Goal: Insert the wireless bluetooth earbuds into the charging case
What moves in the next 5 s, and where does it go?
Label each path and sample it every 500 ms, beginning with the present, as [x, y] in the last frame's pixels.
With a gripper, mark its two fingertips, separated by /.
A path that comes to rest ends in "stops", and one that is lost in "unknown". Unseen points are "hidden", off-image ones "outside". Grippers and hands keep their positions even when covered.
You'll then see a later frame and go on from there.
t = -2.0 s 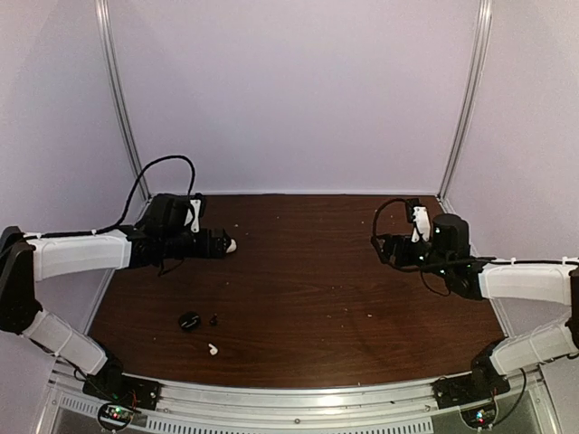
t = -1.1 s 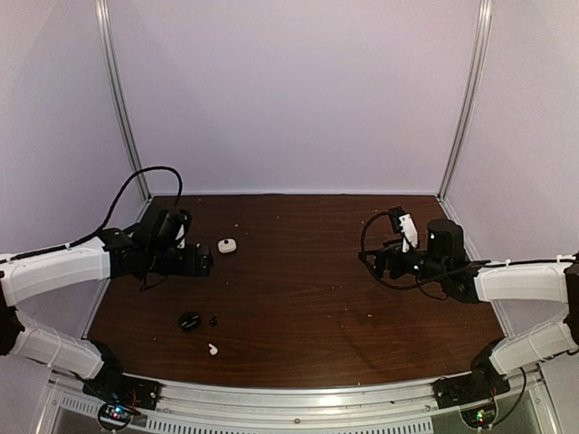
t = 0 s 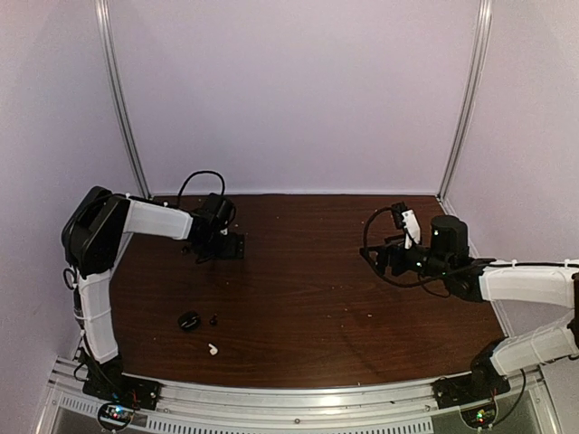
white charging case: hidden hidden hidden hidden hidden [257, 254] [296, 278] [312, 296] [318, 313] hidden hidden
left gripper: [242, 256]/[243, 238] [248, 252]/[249, 235] [250, 250]/[252, 234] [246, 256]/[247, 239] [245, 257]/[246, 240] [256, 266]/[262, 253] [300, 291]/[301, 271] [315, 308]/[317, 287] [319, 326]/[323, 304] [322, 335]/[327, 315] [324, 338]/[330, 319]
right gripper: [374, 266]/[361, 250] [375, 265]/[364, 250] [375, 265]/[365, 250] [380, 260]/[369, 243] [390, 251]/[378, 233] [380, 258]/[369, 244] [371, 276]/[360, 266] [356, 297]/[352, 291] [339, 315]/[337, 306] [328, 325]/[328, 315] [326, 330]/[326, 319]

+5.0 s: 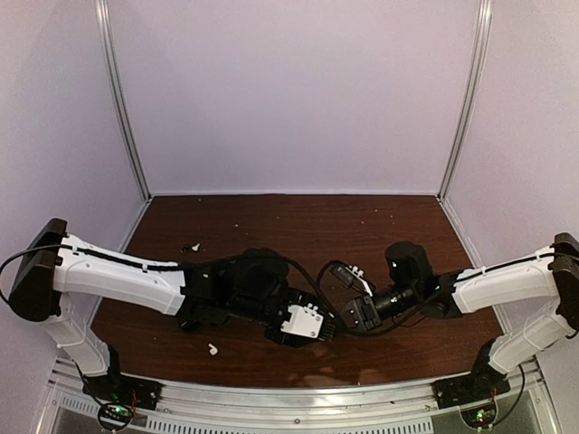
white charging case: hidden [325, 290] [333, 250] [333, 247] [330, 253] [324, 264] [324, 274] [323, 278] [322, 276] stops
left gripper: [324, 338]/[330, 319] [319, 313]/[324, 287] [323, 284]/[325, 251] [334, 269]/[336, 239] [332, 267]/[336, 244] [325, 277]/[328, 257] [324, 287]/[325, 268] [324, 290]/[325, 273] [323, 288]/[324, 271] stops
right gripper: [326, 330]/[326, 319] [328, 297]/[330, 288] [332, 258]/[336, 251] [333, 257]/[337, 249] [330, 261]/[334, 253] [326, 269]/[330, 261] [325, 283]/[329, 273] stops

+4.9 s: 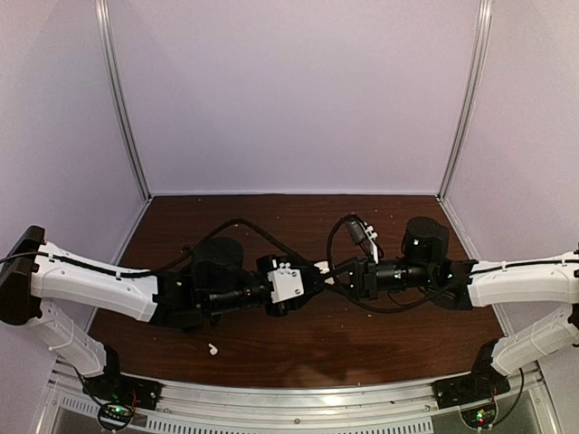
left gripper: [324, 287]/[324, 268] [322, 283]/[322, 263] [323, 282]/[323, 262] [324, 280]/[325, 260] [325, 279]/[326, 259] [326, 278]/[327, 259] [324, 280]/[321, 256] [317, 286]/[307, 248] [317, 281]/[308, 247] [322, 278]/[314, 252] [316, 269]/[307, 244]
right gripper: [324, 285]/[327, 273] [322, 283]/[326, 273] [322, 282]/[326, 272] [323, 281]/[327, 270] [325, 279]/[327, 269] [326, 278]/[328, 268] [325, 279]/[328, 269] [323, 281]/[328, 272] [324, 285]/[330, 276] [323, 289]/[329, 280] [321, 295]/[327, 287]

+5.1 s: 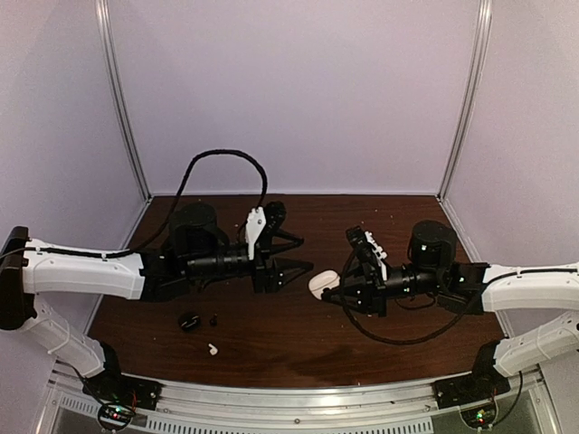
white earbud: [213, 349] [213, 349] [213, 349] [213, 349] [213, 349] [213, 349] [213, 349] [213, 349] [214, 349] [229, 346] [247, 344]
left gripper: [314, 266]/[304, 241] [323, 284]/[317, 258] [325, 286]/[320, 263] [318, 268]/[312, 247] [291, 253]/[286, 236] [239, 226]/[240, 222] [229, 289]/[230, 285] [219, 344]/[226, 337] [212, 357]/[219, 349] [231, 348]/[238, 341] [268, 317]/[272, 313]
right gripper: [321, 297]/[327, 288] [320, 292]/[327, 284] [321, 294]/[327, 287] [320, 303]/[327, 294] [323, 301]/[330, 292] [326, 299]/[333, 288] [328, 300]/[336, 288] stops

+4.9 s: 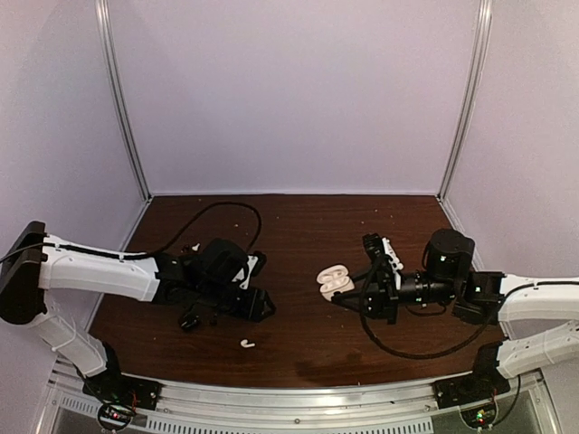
left gripper: [271, 313]/[275, 308] [242, 349]/[247, 343] [246, 350]/[253, 344] [251, 345]/[257, 338] [254, 334]/[260, 328] [249, 350]/[256, 344] [264, 347]/[271, 340] [264, 349]/[270, 343] [262, 349]/[270, 342] [259, 350]/[267, 344] [255, 347]/[262, 342]

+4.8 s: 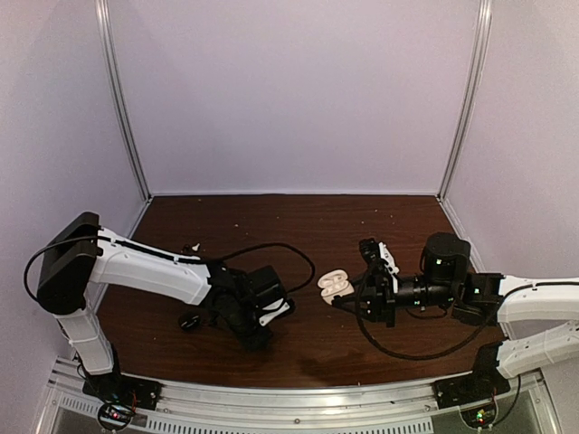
white charging case: [336, 288] [336, 285] [332, 275] [334, 254] [325, 246] [316, 248] stops
white earbud: hidden hidden hidden [257, 215] [279, 227] [295, 238] [299, 241] [300, 241] stops
left gripper: [257, 350]/[265, 344] [252, 343]/[258, 339] [265, 266]/[267, 262] [264, 224]/[262, 218] [285, 233]/[282, 224] [302, 244]/[297, 234] [305, 247]/[301, 237] [307, 246]/[302, 236] stops
right gripper: [332, 303]/[339, 291] [331, 300]/[339, 289] [325, 290]/[335, 278] [326, 269]/[337, 258] [316, 261]/[329, 250] [307, 264]/[321, 251] [304, 266]/[319, 253] [304, 265]/[319, 252] stops

